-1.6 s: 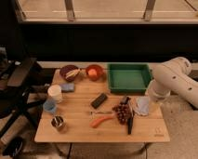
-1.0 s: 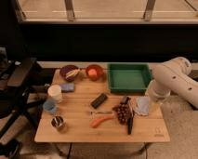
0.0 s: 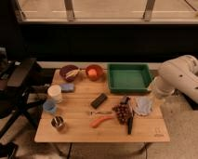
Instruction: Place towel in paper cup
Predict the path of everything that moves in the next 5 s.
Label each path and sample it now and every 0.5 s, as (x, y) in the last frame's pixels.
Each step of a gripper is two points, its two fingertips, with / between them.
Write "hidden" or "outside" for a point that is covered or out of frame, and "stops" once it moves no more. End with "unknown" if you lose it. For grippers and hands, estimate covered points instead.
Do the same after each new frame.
light blue towel: (143, 106) (143, 106) (143, 106) (143, 106) (143, 106) (143, 107) (143, 108) (140, 107) (136, 99) (133, 97) (127, 98)
robot's right gripper: (154, 109)/(149, 91) (154, 108)/(149, 91) (154, 109)/(149, 91) (150, 111)/(146, 95) (148, 116)/(144, 100) (148, 116)/(144, 103) (147, 111)/(146, 109) (146, 108)/(146, 107) (141, 98)/(141, 96) (139, 96)/(138, 94) (134, 96)/(134, 95)

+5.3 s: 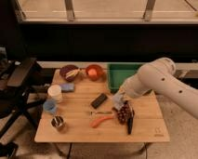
light blue towel: (118, 101) (112, 101) (103, 94) (90, 88) (87, 86) (73, 87) (62, 89) (61, 90) (44, 96) (48, 95) (51, 93)
robot's right gripper: (122, 97)/(121, 96) (117, 98)/(116, 97) (108, 91)/(107, 90) (91, 84)/(90, 83) (91, 84)/(90, 83) (81, 83)/(79, 82) (65, 85)/(64, 84) (64, 86)/(63, 85) (48, 92)/(46, 91) (47, 93)/(45, 92) (54, 90)/(53, 89)

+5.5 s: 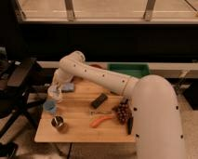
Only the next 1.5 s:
robot's right gripper: (59, 87)/(56, 84) (63, 90)/(50, 79) (63, 93)/(47, 80) (71, 93)/(56, 80)

